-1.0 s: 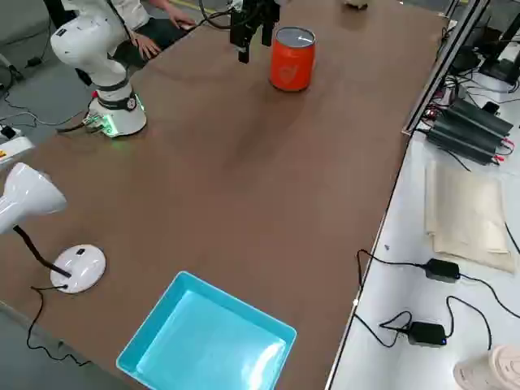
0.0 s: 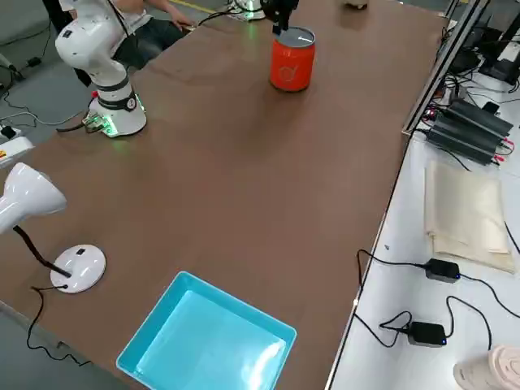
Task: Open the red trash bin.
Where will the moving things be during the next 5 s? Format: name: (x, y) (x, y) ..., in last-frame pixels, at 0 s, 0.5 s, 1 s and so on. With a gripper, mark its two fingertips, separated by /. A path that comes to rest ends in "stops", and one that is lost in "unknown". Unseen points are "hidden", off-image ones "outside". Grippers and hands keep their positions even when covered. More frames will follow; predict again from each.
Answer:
black robot gripper: (277, 34)/(285, 29) (279, 32)/(293, 24) (281, 30)/(301, 18) (284, 28)/(310, 13) (286, 34)/(311, 20) (289, 39)/(312, 27) (290, 42)/(312, 30) (291, 42)/(312, 31) (293, 32)/(315, 26) (295, 22)/(317, 21) (270, 41)/(290, 35)

